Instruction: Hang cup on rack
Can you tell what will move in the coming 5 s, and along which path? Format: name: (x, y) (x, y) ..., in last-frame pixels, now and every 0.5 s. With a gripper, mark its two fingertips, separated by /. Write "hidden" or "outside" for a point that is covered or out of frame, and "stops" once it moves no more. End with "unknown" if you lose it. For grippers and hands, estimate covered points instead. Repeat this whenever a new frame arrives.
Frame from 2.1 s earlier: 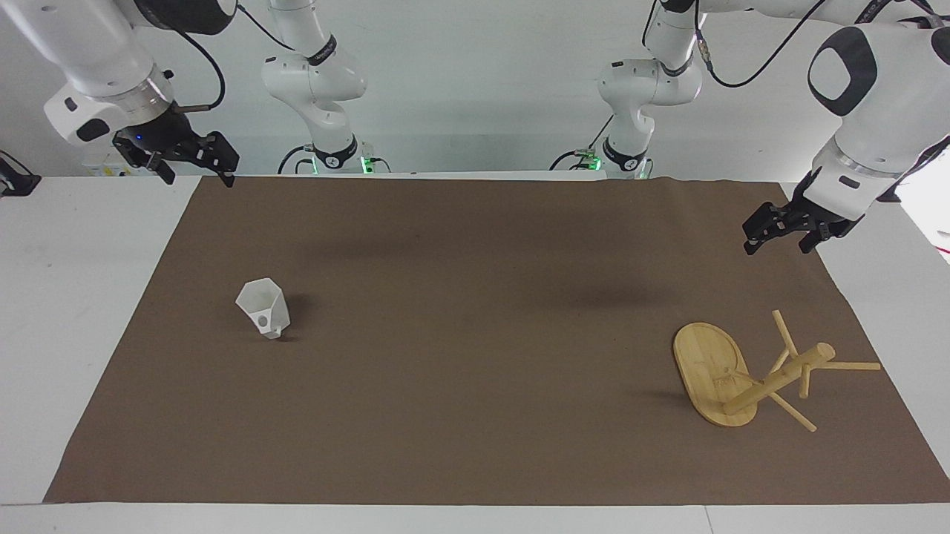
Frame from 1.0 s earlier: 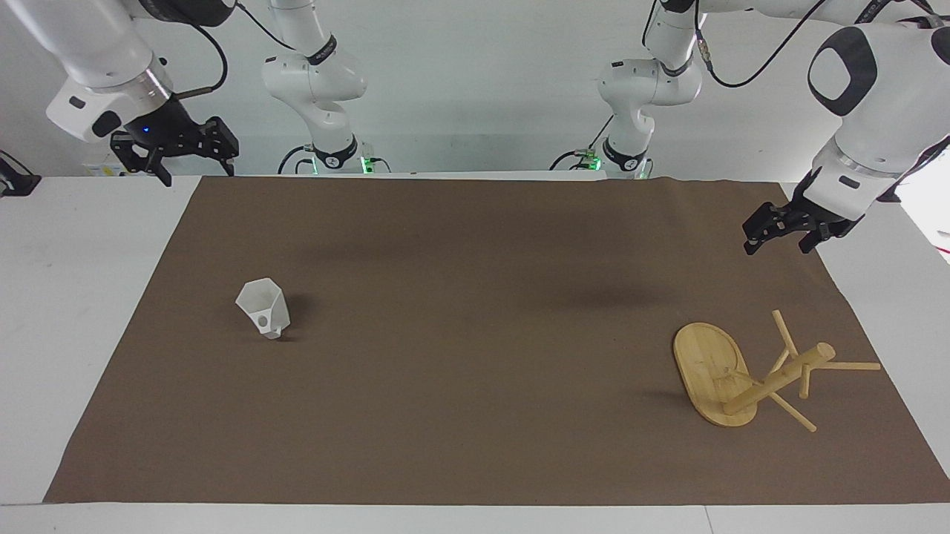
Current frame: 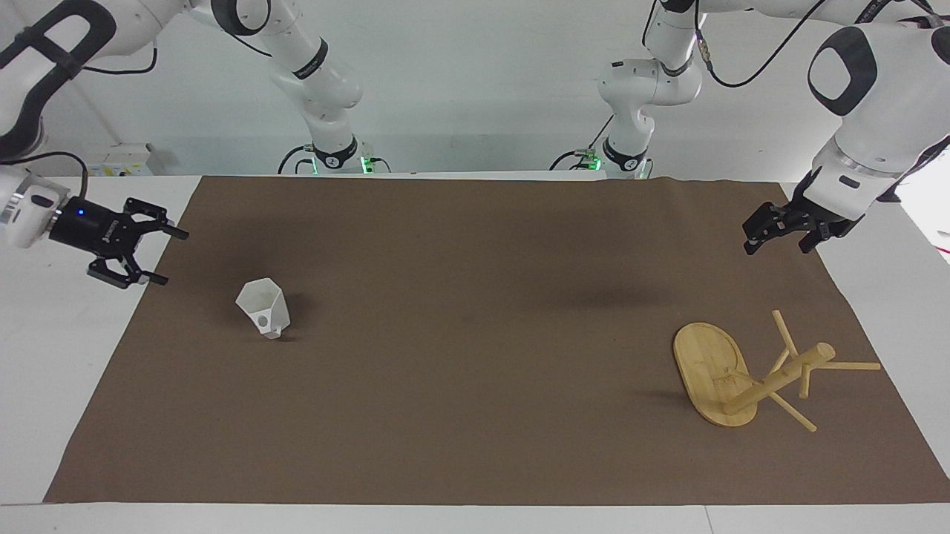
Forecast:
white faceted cup: (263, 307) (263, 307) (263, 307) (263, 307) (265, 306) (271, 303) (281, 301) (285, 293) (322, 295) (461, 324) (521, 310)
robot's left gripper: (752, 250)/(803, 247) (752, 250)/(803, 247) (752, 250)/(803, 247) (752, 250)/(803, 247) (752, 250)/(803, 247) (752, 250)/(803, 247) (752, 250)/(803, 247) (749, 250)/(800, 248) (748, 254)/(798, 250) (651, 273)/(699, 266) (562, 291)/(605, 273)
robot's right gripper: (165, 279)/(184, 237) (209, 319)/(221, 282) (243, 330)/(250, 293) (255, 330)/(262, 294) (273, 327)/(277, 292) (285, 326)/(289, 292) (297, 326)/(300, 292) (300, 315)/(302, 289) (345, 327)/(349, 295) (481, 350)/(491, 317) (524, 333)/(533, 301)

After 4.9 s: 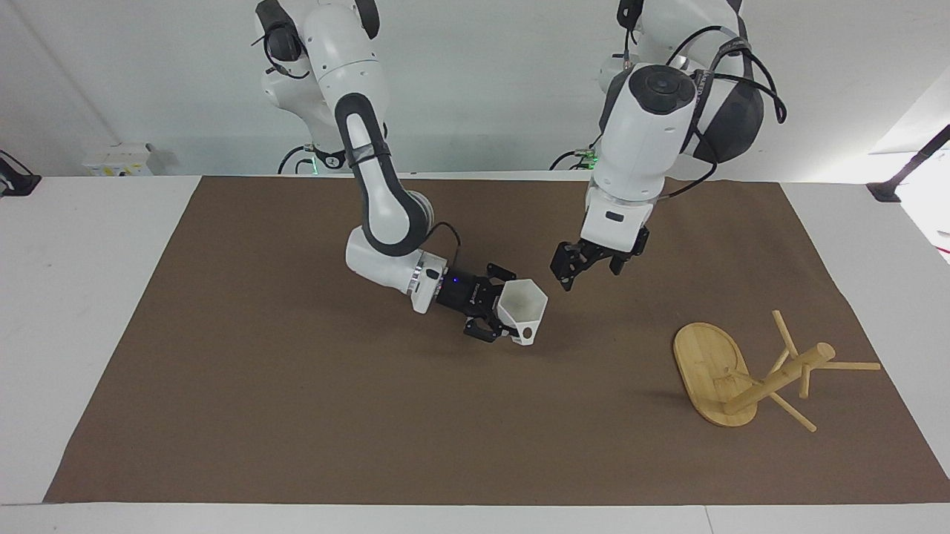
white faceted cup: (521, 310) (523, 310) (524, 311) (524, 313) (519, 317) (548, 345) (591, 361) (629, 357) (686, 366) (697, 366) (706, 368)
robot's left gripper: (566, 288)/(610, 272) (543, 292)/(580, 269) (528, 298)/(554, 279) (537, 292)/(539, 291) (533, 297)/(534, 296) (561, 315)/(562, 314) (613, 346)/(614, 345) (637, 332)/(637, 332) (693, 339)/(692, 339) (700, 340)/(700, 340) (710, 341)/(710, 340)
robot's right gripper: (524, 333)/(533, 301) (526, 331)/(535, 300) (526, 332)/(535, 300) (525, 333)/(535, 302) (509, 342)/(524, 302) (403, 357)/(416, 314) (299, 328)/(310, 283) (222, 251)/(255, 209) (180, 197)/(231, 176) (166, 175)/(223, 170) (171, 168)/(229, 166)

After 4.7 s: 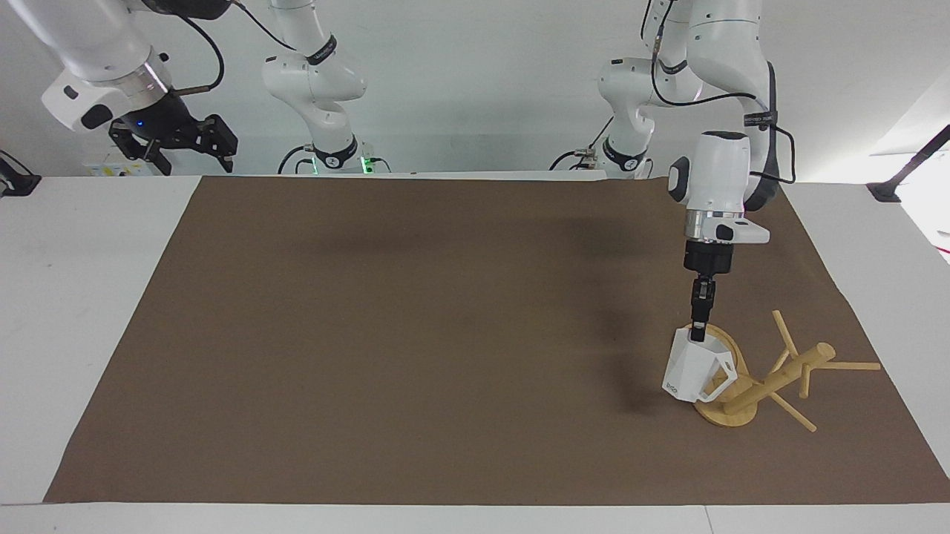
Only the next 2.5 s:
white faceted cup: (696, 366) (714, 369) (726, 381) stops
robot's left gripper: (699, 340)/(699, 340) (719, 341)/(719, 340) (742, 340)/(746, 321) (773, 306)/(795, 279) (775, 232)/(822, 220) (758, 219)/(809, 216)

